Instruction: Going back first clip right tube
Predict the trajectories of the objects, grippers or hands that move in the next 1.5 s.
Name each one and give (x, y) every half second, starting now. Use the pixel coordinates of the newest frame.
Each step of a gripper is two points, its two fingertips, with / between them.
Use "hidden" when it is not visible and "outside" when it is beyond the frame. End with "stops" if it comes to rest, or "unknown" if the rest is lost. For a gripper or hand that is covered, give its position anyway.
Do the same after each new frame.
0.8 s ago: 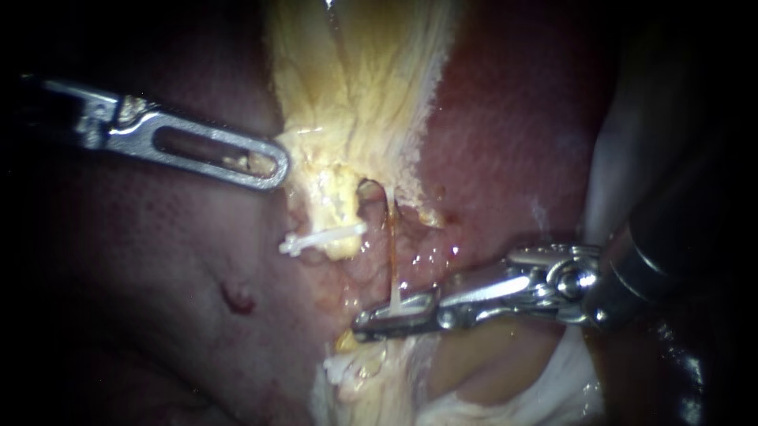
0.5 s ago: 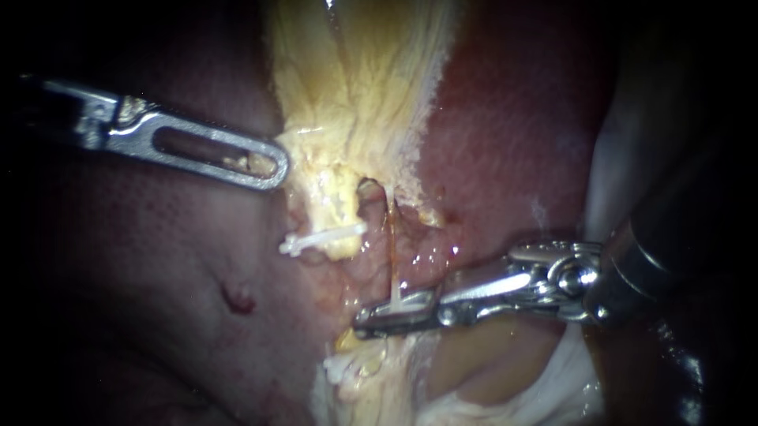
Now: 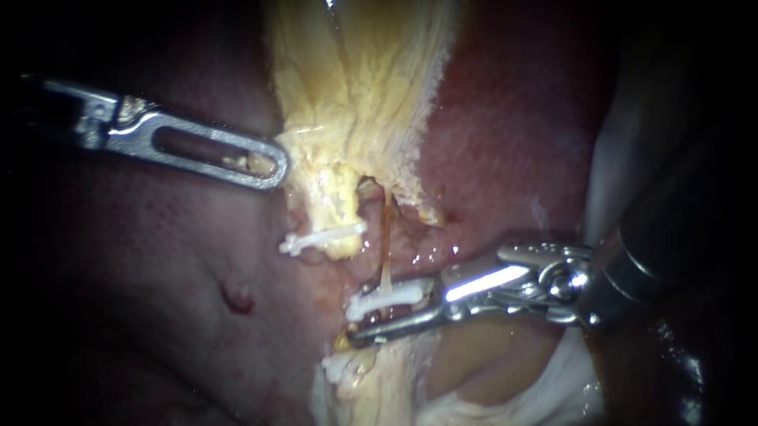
white surgical clip: (322, 240) (334, 243) (345, 245) (356, 247)
left gripper: (285, 168)/(281, 172) (301, 172)/(296, 175) (316, 175)/(311, 179) (332, 179)/(326, 182)
right gripper: (354, 299)/(351, 340) (395, 269)/(393, 319) (436, 239)/(435, 299) (477, 208)/(477, 278)

